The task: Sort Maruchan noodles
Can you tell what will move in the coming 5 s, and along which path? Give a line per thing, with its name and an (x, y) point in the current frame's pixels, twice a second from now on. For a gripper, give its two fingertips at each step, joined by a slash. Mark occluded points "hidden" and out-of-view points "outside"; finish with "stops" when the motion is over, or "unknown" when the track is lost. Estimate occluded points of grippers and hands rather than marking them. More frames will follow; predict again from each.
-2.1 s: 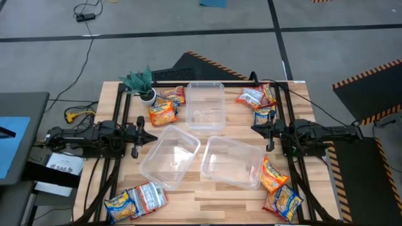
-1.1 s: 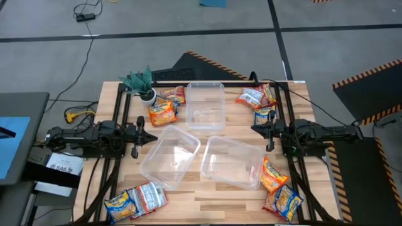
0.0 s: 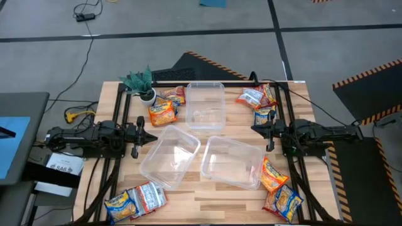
orange Maruchan noodle packet: (163, 114) (163, 114) (163, 114) (163, 114) (163, 114) (163, 114) (162, 115) (161, 116) (164, 113) (170, 106) (178, 94)
robot's left gripper: (157, 139)/(157, 139) (157, 139)/(157, 139) (157, 137)/(157, 137) (158, 116)/(159, 120) (162, 103)/(167, 108) (168, 105)/(174, 109) (166, 104)/(172, 109) (166, 107)/(166, 107) (169, 104)/(169, 104) (170, 100)/(170, 100) (177, 86)/(177, 86)

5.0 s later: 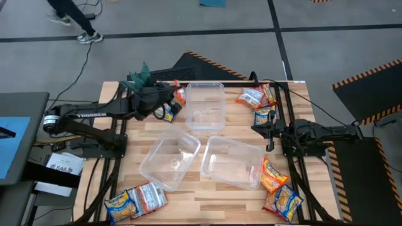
orange Maruchan noodle packet: (178, 93) (186, 86) (202, 99) (206, 108) stops
robot's left gripper: (176, 85)/(176, 85) (186, 77)/(186, 77) (205, 92)/(205, 92) (203, 93)/(205, 98) (172, 102)/(173, 109) (168, 112)/(168, 121) (162, 118)/(162, 126) (158, 115)/(158, 124) stops
robot's right gripper: (251, 129)/(251, 127) (251, 129)/(251, 127) (251, 128)/(251, 127) (251, 128)/(251, 127) (251, 128)/(251, 127) (251, 128)/(251, 127) (252, 127)/(252, 126) (257, 108)/(258, 107) (250, 98)/(256, 95) (245, 101)/(255, 98) (247, 103)/(257, 99)

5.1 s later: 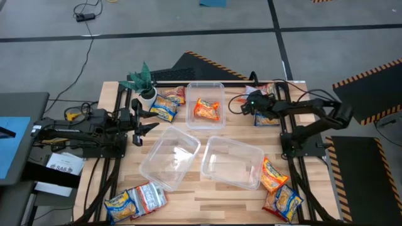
orange noodle packet with white label: (252, 95) (247, 91) (243, 86) (215, 94) (205, 108) (207, 120) stops
robot's right gripper: (248, 103)/(257, 99) (253, 102)/(253, 102) (248, 90)/(248, 90) (219, 100)/(219, 100) (212, 105)/(213, 103) (212, 112)/(216, 102) (214, 117)/(218, 107) (226, 140)/(224, 130) (266, 181)/(269, 172) (276, 184)/(283, 175) (275, 186)/(279, 180)

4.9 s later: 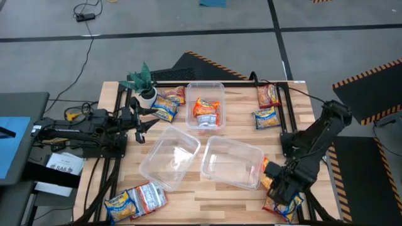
orange Maruchan noodle packet: (272, 176) (272, 176) (272, 176) (272, 175) (271, 174) (272, 176) (269, 185) (248, 160) (215, 104) (200, 91) (198, 99)
robot's right gripper: (275, 186)/(280, 179) (270, 184)/(273, 178) (270, 187)/(276, 178) (272, 189)/(278, 180) (274, 188)/(277, 180) (281, 183)/(281, 183) (281, 196)/(281, 196) (254, 168)/(254, 168) (214, 107)/(214, 107) (202, 100)/(202, 99) (201, 102)/(202, 100)

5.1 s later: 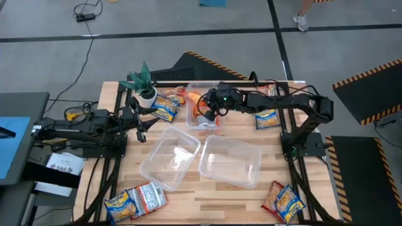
robot's left gripper: (158, 109)/(160, 117) (158, 110)/(160, 117) (159, 111)/(161, 119) (158, 110)/(160, 118) (158, 109)/(160, 117) (158, 109)/(160, 117) (158, 109)/(160, 117) (155, 102)/(159, 108) (151, 106)/(157, 109) (151, 108)/(156, 111) (155, 110)/(161, 113)
robot's right gripper: (202, 101)/(203, 99) (213, 104)/(218, 95) (223, 116)/(228, 106) (226, 109)/(230, 99) stops

